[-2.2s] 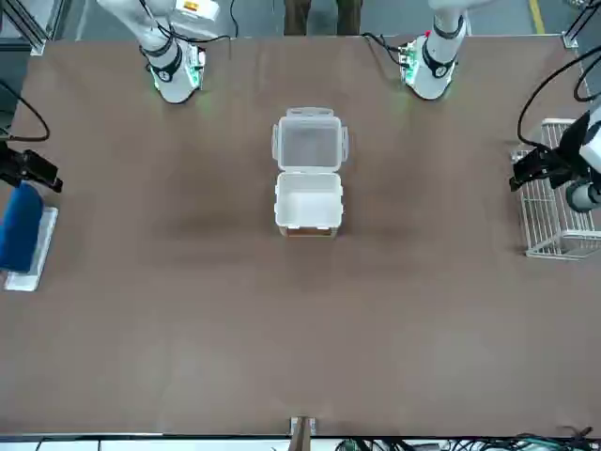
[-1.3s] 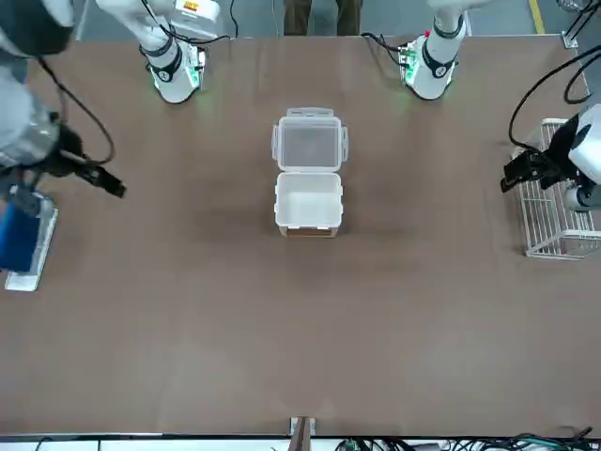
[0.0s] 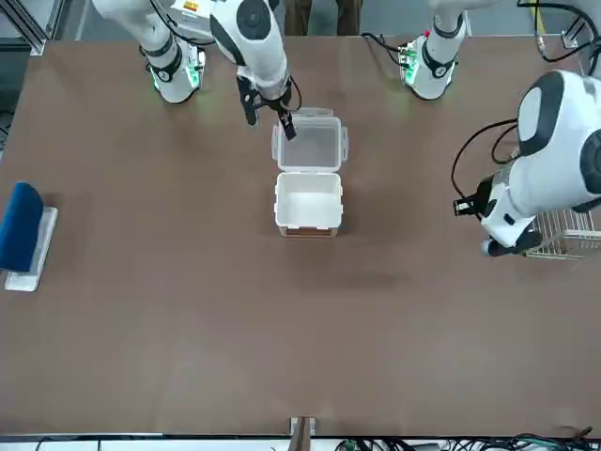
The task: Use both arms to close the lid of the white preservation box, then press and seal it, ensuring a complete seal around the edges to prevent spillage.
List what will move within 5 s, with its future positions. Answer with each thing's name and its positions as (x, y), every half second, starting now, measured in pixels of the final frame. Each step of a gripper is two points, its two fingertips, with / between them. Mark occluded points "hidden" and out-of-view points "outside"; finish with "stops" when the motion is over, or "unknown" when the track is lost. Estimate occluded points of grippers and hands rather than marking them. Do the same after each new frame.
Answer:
left gripper: (289, 140)/(295, 136) (305, 122)/(311, 120) (309, 126)/(315, 123) (309, 129)/(315, 127) (307, 129)/(312, 127) (305, 129)/(311, 127) (304, 130)/(310, 128) (303, 131)/(309, 129) (302, 132)/(308, 131) (301, 133)/(308, 131) (293, 160)/(300, 158)
right gripper: (454, 207)/(455, 214) (440, 210)/(443, 217) (430, 213)/(433, 220) (430, 213)/(433, 220) (432, 213)/(434, 220) (435, 213)/(438, 220) (439, 213)/(443, 220) (443, 213)/(447, 220) (447, 214)/(451, 221) (452, 215)/(455, 223) (452, 215)/(455, 223)

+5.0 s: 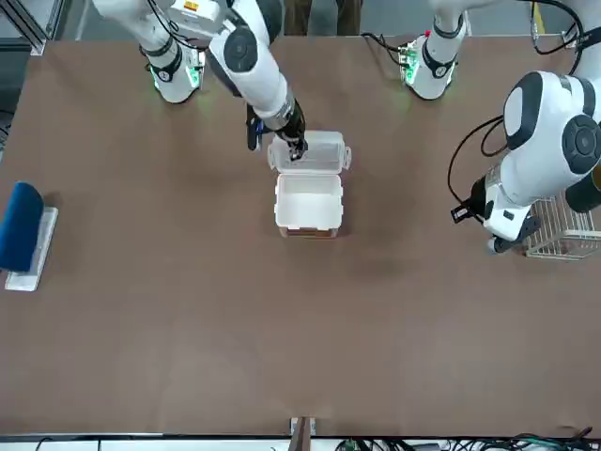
translucent hinged box lid: (309, 152) (309, 167) (309, 186) (309, 198) (309, 199) (309, 200) stops
left gripper: (293, 160)/(300, 158) (288, 191)/(294, 189) (280, 220)/(286, 219) (280, 230)/(286, 229) (292, 212)/(298, 211) (299, 209)/(306, 208) (300, 221)/(307, 220) (302, 222)/(309, 221) (305, 217)/(312, 216) stops
right gripper: (452, 215)/(455, 223) (452, 214)/(456, 222) (454, 215)/(458, 222) (443, 217)/(447, 224) (413, 222)/(417, 229) (385, 220)/(389, 226) (362, 211)/(367, 216) (346, 205)/(351, 210) stops

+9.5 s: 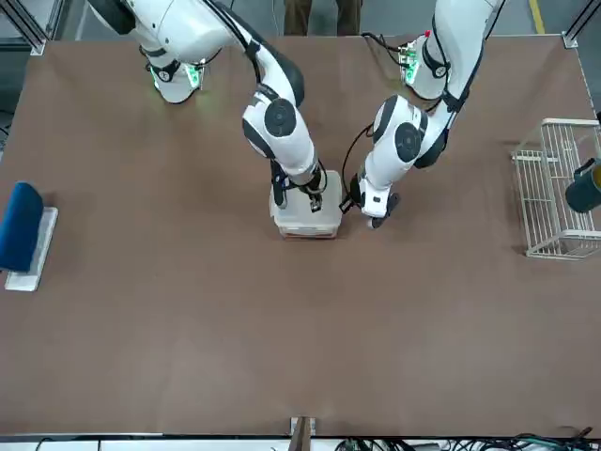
left gripper: (313, 211)/(320, 210) (311, 214)/(318, 213) (306, 217)/(313, 216) (281, 227)/(288, 225) (253, 230)/(257, 228) (253, 212)/(253, 210) (260, 206)/(259, 203) (268, 201)/(268, 198) stops
right gripper: (339, 208)/(344, 213) (340, 201)/(344, 206) (343, 196)/(346, 201) (342, 193)/(346, 198) (324, 191)/(327, 196) (292, 195)/(296, 200) (280, 196)/(285, 201) stops

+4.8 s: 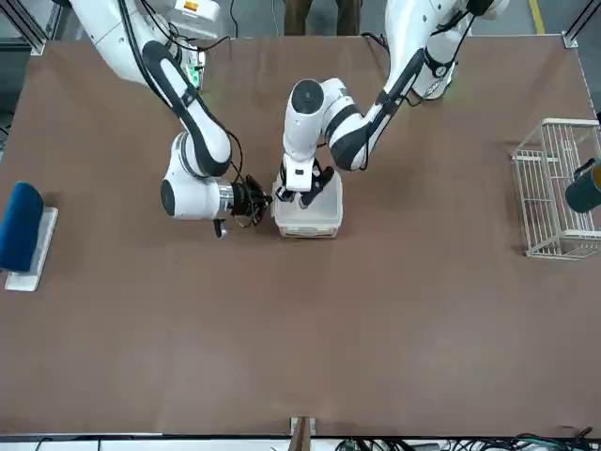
left gripper: (272, 200)/(272, 197) (273, 200)/(273, 197) (274, 200)/(274, 197) (275, 200)/(275, 197) (275, 199)/(275, 197) (276, 199)/(276, 196) (272, 202)/(272, 199) (265, 206)/(265, 202) (259, 210)/(259, 206) (263, 232)/(264, 228) (281, 241)/(281, 237)
right gripper: (277, 195)/(282, 201) (277, 196)/(282, 201) (277, 196)/(282, 202) (277, 196)/(282, 202) (277, 196)/(282, 202) (277, 197)/(282, 203) (284, 201)/(289, 207) (296, 208)/(302, 214) (308, 215)/(314, 220) (315, 201)/(319, 207) (319, 195)/(324, 200)

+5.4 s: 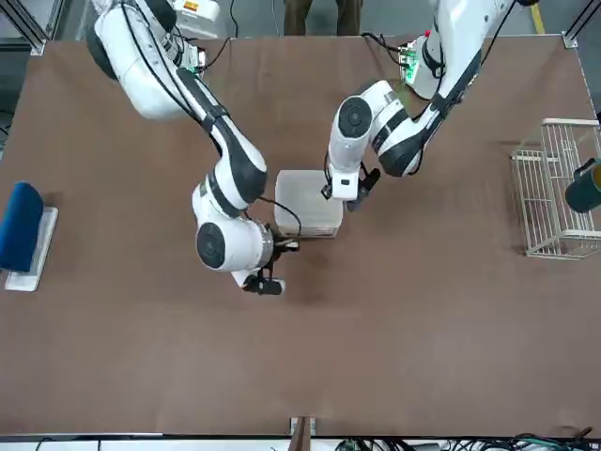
left gripper: (297, 242)/(296, 239) (305, 239)/(304, 235) (315, 236)/(313, 232) (315, 236)/(313, 233) (315, 236)/(314, 233) (316, 236)/(314, 233) (316, 236)/(314, 233) (317, 235)/(315, 232) (315, 237)/(313, 234) (306, 245)/(305, 242) (297, 253)/(296, 249)
right gripper: (322, 194)/(327, 198) (321, 193)/(326, 199) (320, 195)/(325, 200) (321, 195)/(325, 201) (321, 196)/(326, 202) (321, 197)/(326, 202) (321, 197)/(326, 203) (321, 197)/(326, 203) (330, 198)/(335, 204) (352, 199)/(357, 205) (374, 200)/(380, 207)

